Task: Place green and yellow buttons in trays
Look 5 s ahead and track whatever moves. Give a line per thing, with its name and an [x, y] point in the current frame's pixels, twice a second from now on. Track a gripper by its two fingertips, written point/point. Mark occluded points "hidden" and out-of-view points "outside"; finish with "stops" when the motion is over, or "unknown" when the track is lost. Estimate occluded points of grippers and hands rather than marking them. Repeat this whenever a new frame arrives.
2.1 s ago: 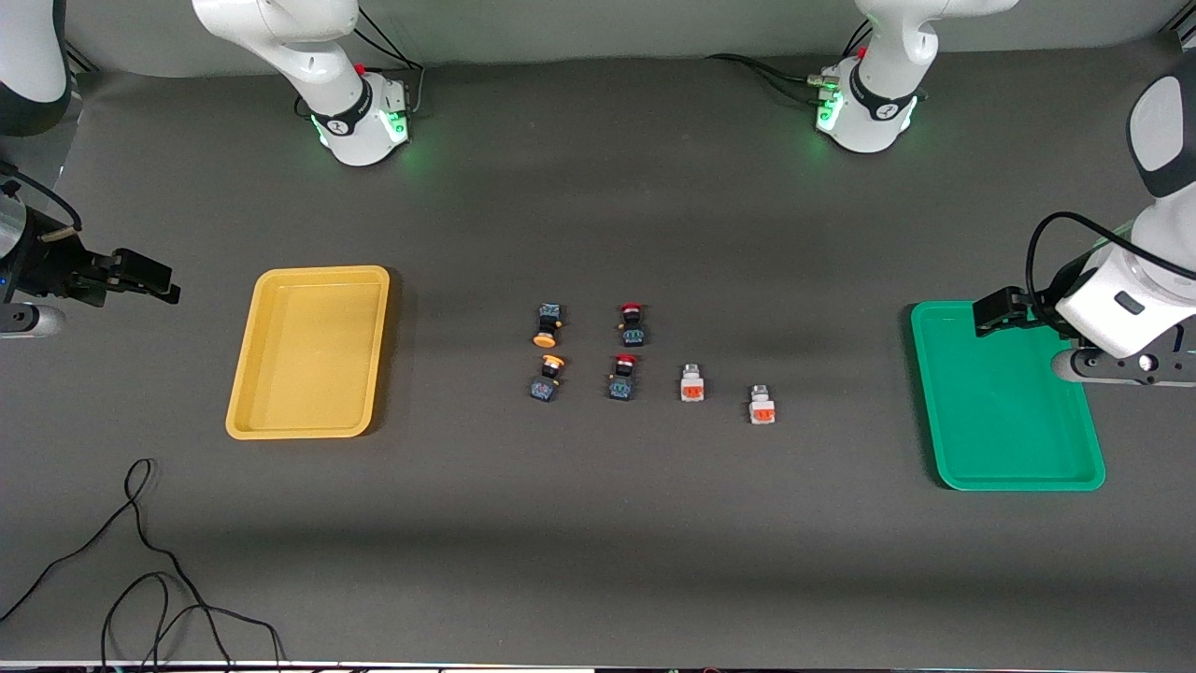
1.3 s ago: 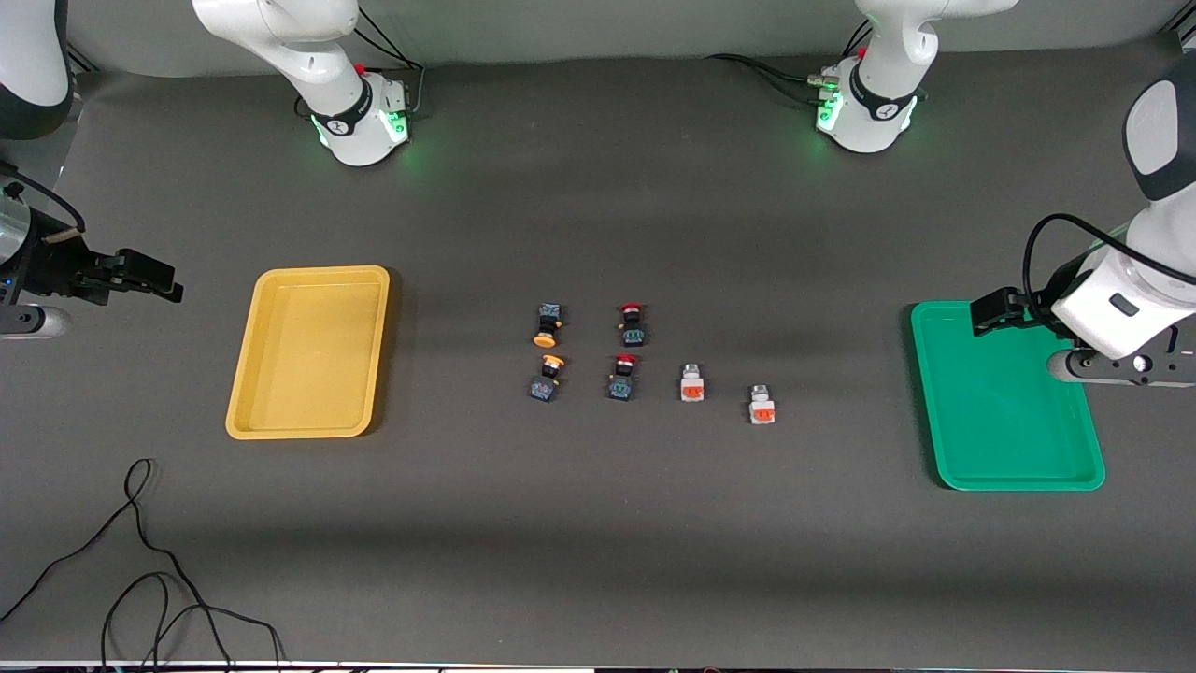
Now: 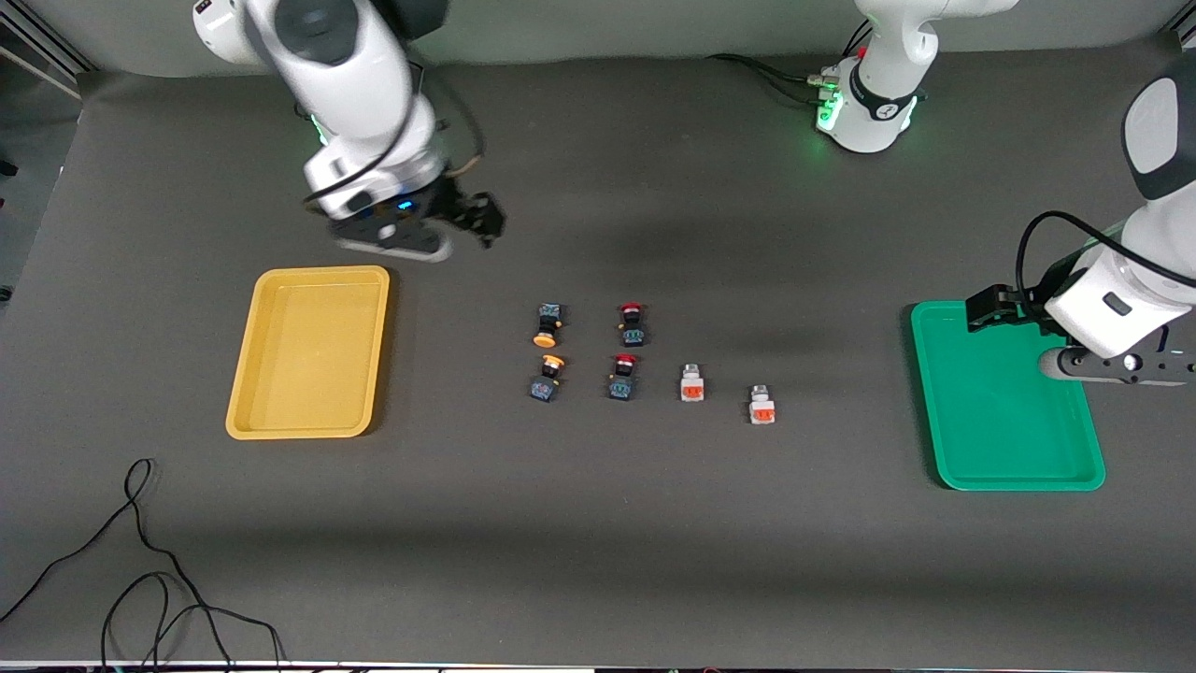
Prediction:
yellow-capped black button: [548, 325] [548, 325] [548, 325] [548, 325] [537, 324] [487, 320] [438, 316] [312, 328] [203, 339] [236, 348] [267, 353]
white and orange button: [761, 404] [761, 404] [761, 404] hidden hidden hidden hidden [1089, 389] [1093, 408] [1053, 405] [1036, 402]
robot's left gripper: [971, 326]/[1037, 329] [882, 349]/[943, 347] [762, 380]/[820, 378] [740, 400]/[790, 401] [743, 408]/[776, 409] [777, 410]/[800, 410] [923, 378]/[954, 374] [1083, 393]/[1115, 394] [1072, 416]/[1101, 419] [1033, 408]/[1057, 411] [1021, 405]/[1044, 408]
robot's right gripper: [429, 230]/[492, 240] [483, 236]/[542, 245] [505, 288]/[555, 294] [523, 318]/[568, 324] [536, 326]/[561, 329] [530, 330]/[552, 334] [491, 298]/[517, 302] [298, 338]/[327, 336] [183, 338]/[209, 332] [242, 351]/[265, 346] [262, 359]/[285, 352]

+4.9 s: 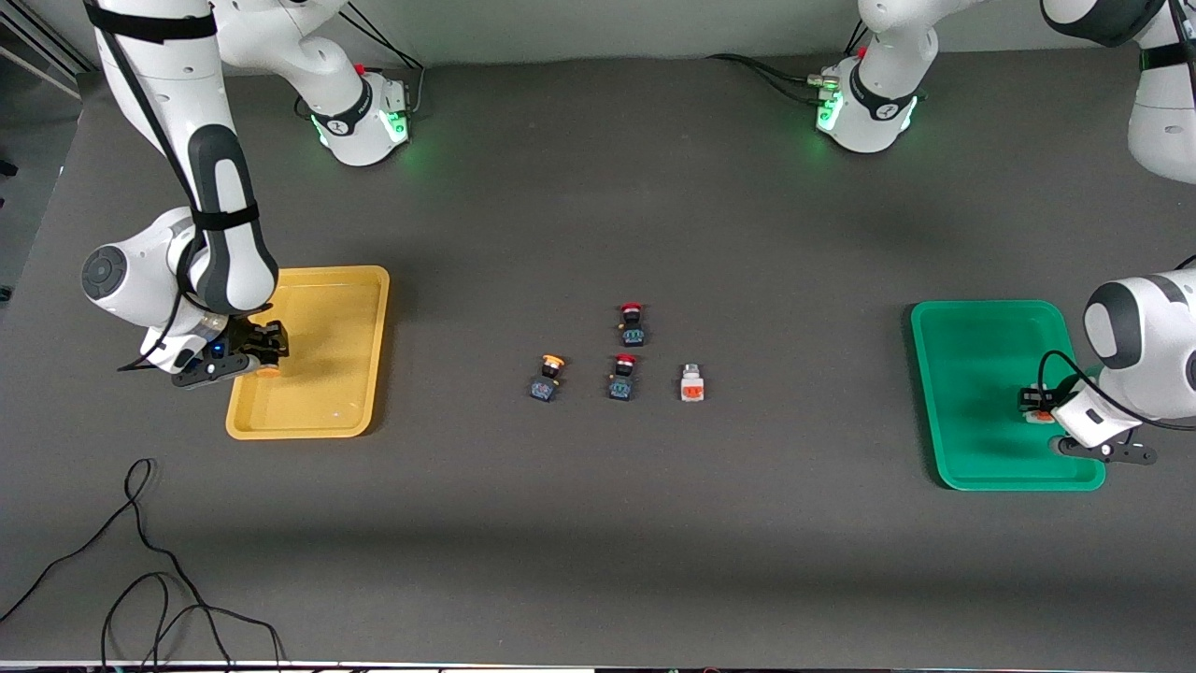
yellow-capped black button: [546, 378] [546, 378] [546, 378] [546, 378] [546, 378] [546, 378] [548, 379] [551, 379] [547, 369] [499, 350] [392, 333]
robot's left gripper: [1023, 406]/[1047, 409] [1013, 405]/[1056, 409] [1024, 383]/[1088, 390] [908, 379]/[968, 374] [702, 381]/[758, 371] [677, 396]/[726, 392] [671, 380]/[718, 379] [674, 379]/[718, 379] [685, 380]/[706, 379] [730, 363]/[753, 361] [845, 339]/[876, 336]
robot's right gripper: [263, 357]/[284, 352] [251, 376]/[297, 361] [219, 392]/[274, 377] [350, 375]/[409, 371] [484, 354]/[537, 373] [503, 358]/[554, 378] [515, 374]/[560, 391] [521, 382]/[559, 396] [528, 389]/[547, 396] [508, 354]/[530, 361] [384, 354]/[409, 355]

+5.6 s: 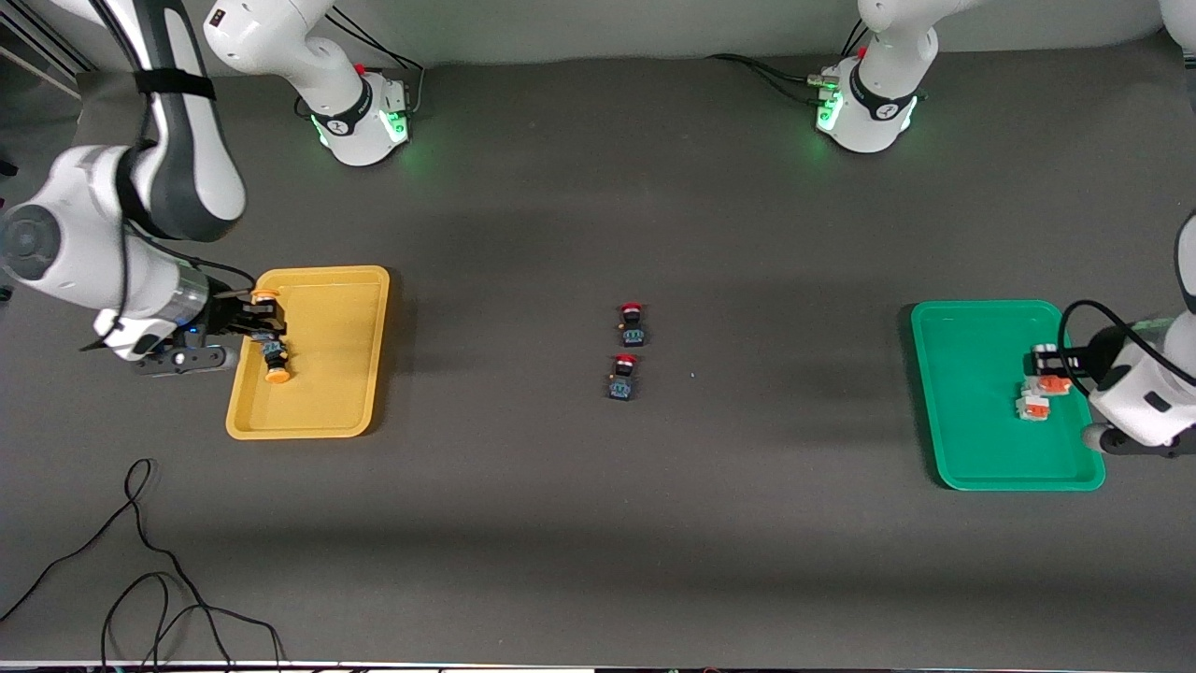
yellow-capped black button: [263, 312] [299, 327] [328, 336] [339, 343] stops
white and orange button: [1050, 370] [1028, 410] [994, 421] [984, 421] stops
robot's left gripper: [1029, 366]/[1060, 365] [1006, 407]/[1031, 407] [981, 416]/[1004, 417] [972, 416]/[1019, 418] [1035, 389]/[1100, 392] [1081, 348]/[1160, 354] [1076, 329]/[1159, 340] [1105, 334]/[1191, 342] [1086, 338]/[1178, 347] [1038, 305]/[1123, 316] [1025, 302]/[1105, 311]
robot's right gripper: [260, 332]/[282, 330] [290, 341]/[311, 338] [325, 349]/[345, 344] [320, 358]/[359, 349] [287, 363]/[339, 351] [239, 347]/[300, 332] [217, 328]/[284, 319] [180, 301]/[243, 295] [129, 288]/[193, 286] [108, 287]/[175, 286] [103, 287]/[170, 287]

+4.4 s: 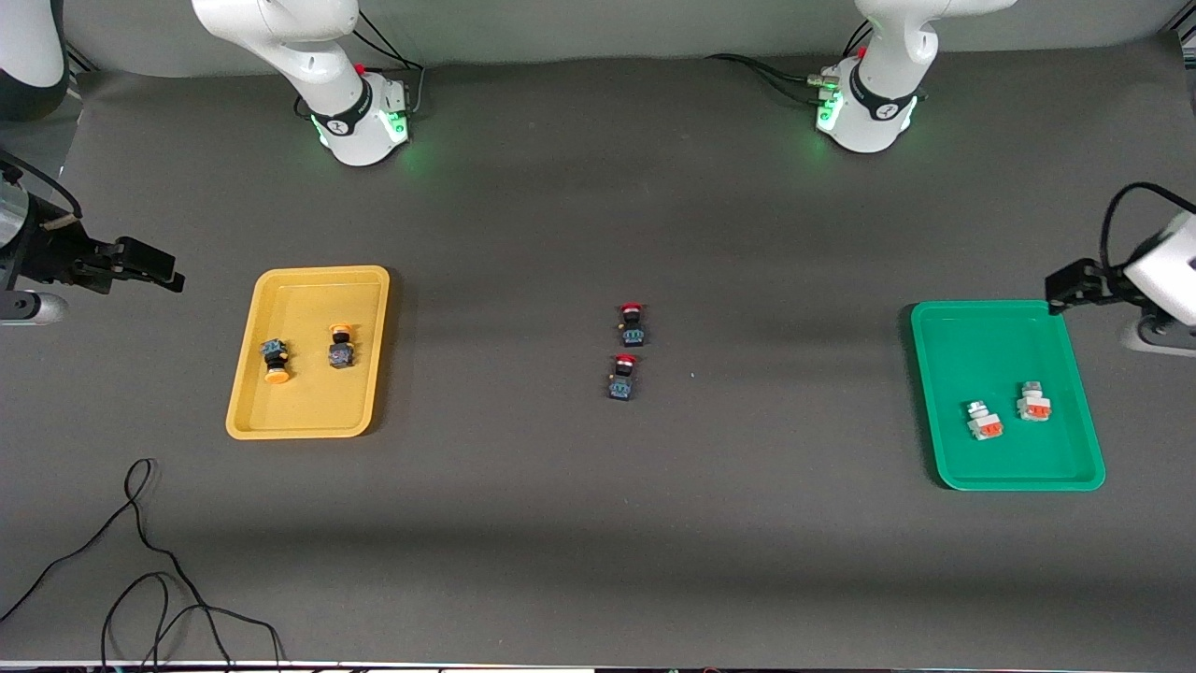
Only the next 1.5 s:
robot's left gripper: [1053, 309]/[1139, 317] [1020, 305]/[1101, 314] [1023, 302]/[1102, 311] [1038, 305]/[1116, 309]

